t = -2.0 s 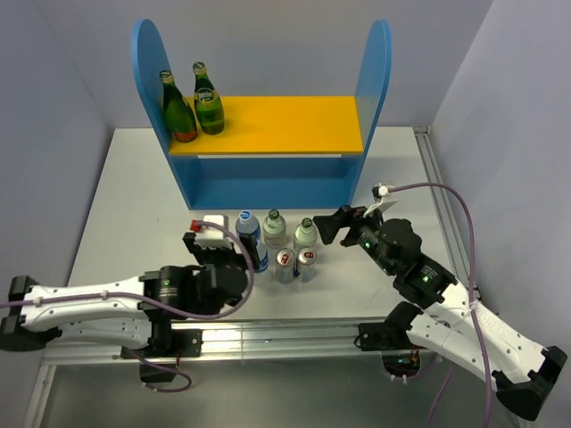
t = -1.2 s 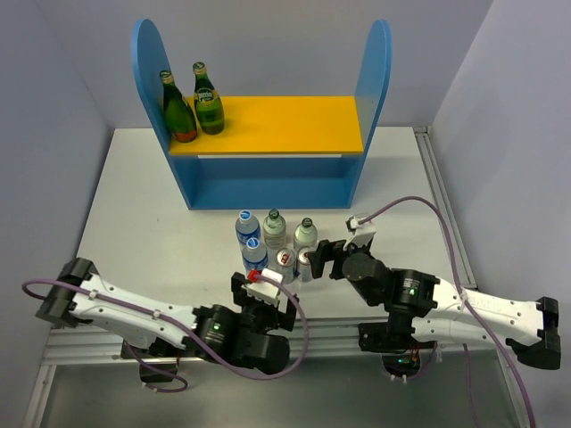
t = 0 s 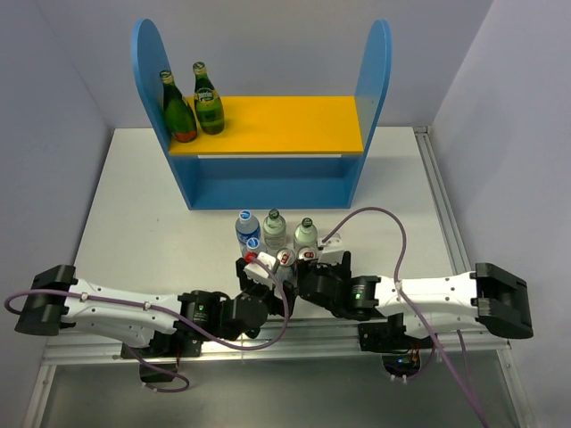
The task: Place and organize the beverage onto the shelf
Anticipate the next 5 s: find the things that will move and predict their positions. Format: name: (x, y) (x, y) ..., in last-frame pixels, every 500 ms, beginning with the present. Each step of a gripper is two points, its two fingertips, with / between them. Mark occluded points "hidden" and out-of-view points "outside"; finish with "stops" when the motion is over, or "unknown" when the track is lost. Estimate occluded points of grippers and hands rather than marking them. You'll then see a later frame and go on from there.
silver and blue drink can: (306, 264) (307, 263) (309, 261) (317, 258) (332, 233) (345, 131) (337, 109) stops
silver and blue drink can: (285, 266) (282, 265) (278, 265) (280, 265) (280, 265) (279, 264) (278, 262) (277, 260) (275, 256) (271, 251) (274, 251)
plastic bottle with blue label: (256, 259) (256, 259) (256, 259) (256, 259) (256, 259) (254, 259) (254, 259) (254, 259) (253, 258) (250, 256) (238, 251)
robot's left gripper: (268, 272)/(298, 287) (265, 274)/(294, 289) (260, 276)/(289, 291) (261, 277)/(290, 292) (266, 276)/(294, 292) (280, 268)/(308, 284) (283, 262)/(311, 277) (283, 264)/(311, 279) (282, 263)/(310, 277) (280, 259)/(310, 268) (268, 255)/(299, 258)
robot's right gripper: (300, 273)/(330, 268) (297, 259)/(327, 258) (292, 257)/(320, 255) (301, 253)/(319, 253) (315, 224)/(337, 225) (332, 124)/(357, 126) (323, 103)/(344, 105) (318, 104)/(351, 108) (318, 130)/(351, 133) (319, 155)/(353, 159) (313, 172)/(347, 174)

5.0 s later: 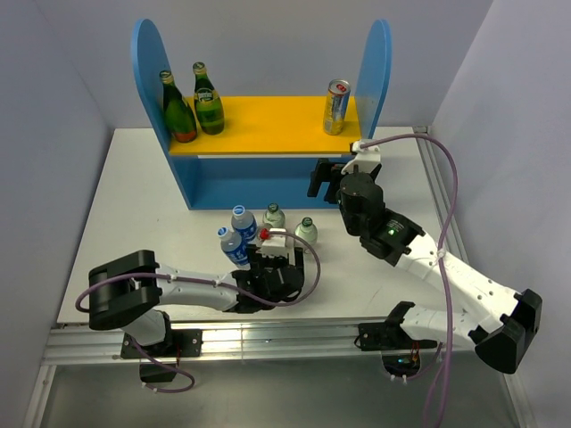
silver and blue drink can: (274, 251) (273, 250) (275, 252) (281, 258) (286, 167) (304, 106) (314, 110) stops
plastic bottle with blue label: (237, 251) (210, 252) (210, 258) (214, 261) stops
robot's left gripper: (267, 255)/(298, 257) (260, 250)/(290, 249) (270, 250)/(285, 251) (273, 269)/(291, 272) (282, 163)/(305, 168) (296, 101)/(315, 107) (309, 117)/(326, 125) (295, 126)/(322, 138) (269, 151)/(304, 152) (198, 245)/(226, 226) (202, 252)/(226, 229)
robot's right gripper: (313, 172)/(347, 174) (315, 174)/(348, 177) (319, 182)/(352, 184) (331, 183)/(364, 187) (340, 184)/(372, 189) (348, 187)/(380, 192) (349, 188)/(381, 194) (348, 190)/(380, 195) (347, 192)/(379, 197) (345, 197)/(376, 201) (343, 198)/(374, 201)

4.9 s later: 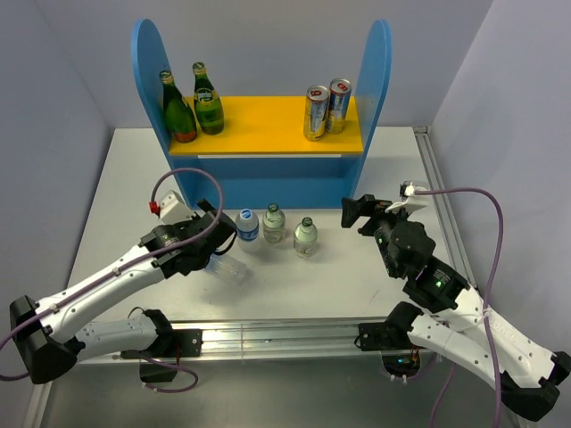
plastic bottle with blue label: (216, 260) (215, 261) (218, 255) (214, 239) (206, 216) (208, 194) (214, 201) (206, 203) (220, 205) (242, 218) (251, 218)
plastic bottle with blue label: (248, 231) (248, 227) (243, 226) (248, 224) (245, 224) (244, 222) (244, 222) (260, 240) (270, 256) (273, 257) (275, 255)
robot's left gripper: (198, 246)/(222, 223) (198, 267)/(218, 244) (206, 252)/(213, 242) (197, 233)/(212, 223) (193, 206)/(210, 197) (196, 185)/(214, 183) (202, 189)/(220, 188) (198, 204)/(217, 205) (199, 183)/(219, 188) (256, 211)/(266, 224) (255, 198)/(264, 212)
robot's right gripper: (344, 198)/(374, 201) (344, 198)/(374, 201) (343, 198)/(374, 202) (340, 198)/(371, 201) (337, 198)/(368, 201) (333, 200)/(363, 202) (328, 201)/(358, 203) (320, 206)/(348, 204) (289, 223)/(314, 210) (259, 247)/(275, 224) (245, 243)/(261, 221)

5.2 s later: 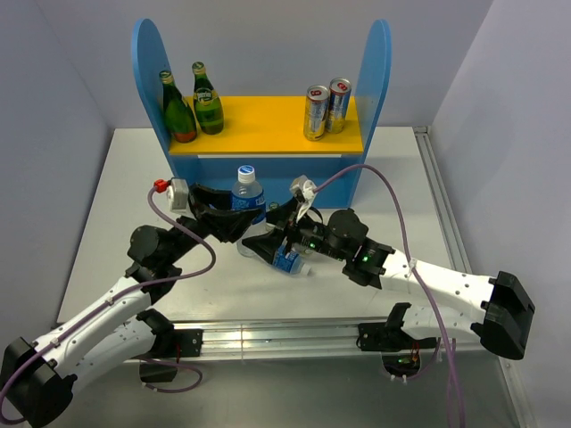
silver and blue drink can: (337, 106) (337, 106) (337, 106) (337, 106) (337, 106) (337, 103) (337, 102) (337, 90) (337, 88) (336, 82) (335, 74)
silver and blue drink can: (315, 113) (315, 113) (315, 113) (315, 113) (315, 113) (316, 111) (316, 109) (318, 99) (319, 97) (319, 91) (319, 83)
plastic bottle with blue label: (249, 212) (245, 207) (264, 199) (315, 180) (326, 174) (325, 178) (329, 181) (331, 172) (328, 169) (323, 162) (322, 155)
blue and yellow shelf: (266, 136) (266, 136) (266, 136) (266, 136) (266, 135) (267, 134) (267, 133) (269, 126) (269, 125) (270, 121) (270, 116)
green glass bottle with red label: (178, 110) (178, 110) (178, 110) (178, 110) (179, 110) (179, 110) (180, 109) (184, 107) (184, 107) (187, 106) (191, 104)
green glass Perrier bottle: (208, 102) (208, 102) (208, 102) (208, 102) (208, 101) (208, 101) (209, 100) (212, 96) (212, 96) (214, 95) (216, 91)
robot's left gripper: (253, 193)/(261, 208) (250, 189)/(257, 203) (244, 188)/(262, 207) (218, 177)/(243, 193) (220, 180)/(245, 196) (220, 183)/(246, 199) (217, 185)/(244, 200) (212, 185)/(239, 199) stops
robot's right gripper: (243, 238)/(259, 216) (232, 228)/(243, 212) (243, 221)/(258, 206) (313, 191)/(333, 188) (313, 189)/(333, 187) (315, 187)/(334, 187) (317, 187)/(335, 188) (319, 171)/(337, 174) (318, 172)/(336, 174) (315, 162)/(332, 164) (312, 156)/(331, 158)

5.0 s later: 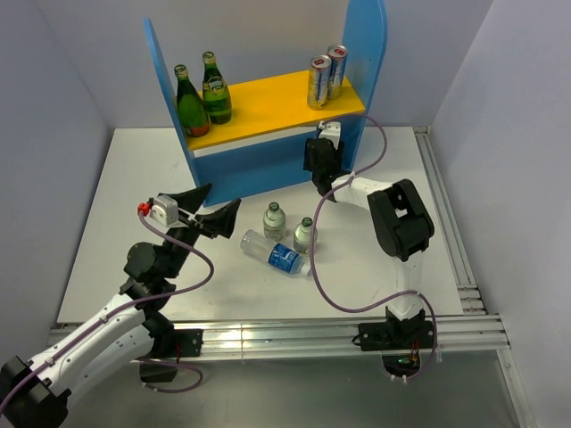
silver and blue drink can: (335, 73) (333, 69) (329, 63) (324, 58) stops
silver and blue drink can: (319, 83) (318, 80) (314, 74) (308, 70) stops
plastic bottle with blue label: (322, 154) (320, 157) (327, 168) (345, 182) (359, 183) (366, 182) (361, 181) (359, 181) (358, 182) (358, 183) (352, 186)
green glass bottle with red label: (191, 104) (192, 103) (189, 95) (182, 84) stops
green glass Perrier bottle: (216, 91) (216, 90) (213, 82) (206, 72) stops
robot's right gripper: (312, 157)/(331, 158) (314, 156)/(328, 157) (306, 147)/(327, 151) (315, 162)/(337, 166) (331, 146)/(356, 153) (359, 170)/(382, 177) (350, 180)/(370, 186) (354, 181)/(366, 185) (352, 182)/(365, 185) (347, 184)/(365, 190) (343, 189)/(360, 192)

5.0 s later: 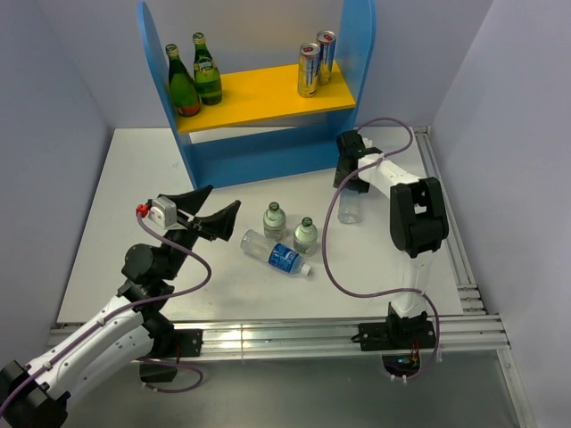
plastic bottle with blue label: (352, 186) (337, 169) (319, 141) (317, 148) (315, 135) (311, 129) stops
robot's left gripper: (212, 186)/(238, 200) (215, 187)/(241, 200) (216, 187)/(243, 199) (217, 186)/(244, 199) (217, 186)/(244, 198) (216, 186)/(243, 197) (215, 185)/(242, 197) (215, 185)/(242, 197) (214, 185)/(241, 197) (242, 189)/(269, 200) (282, 227)/(302, 248)
robot's right gripper: (342, 190)/(359, 192) (325, 175)/(342, 176) (310, 141)/(327, 142) (315, 140)/(331, 141) (310, 129)/(325, 130) (305, 122)/(320, 122) (299, 121)/(326, 122) (300, 126)/(327, 127) (299, 132)/(327, 131) (312, 167)/(344, 170) (348, 192)/(378, 200)

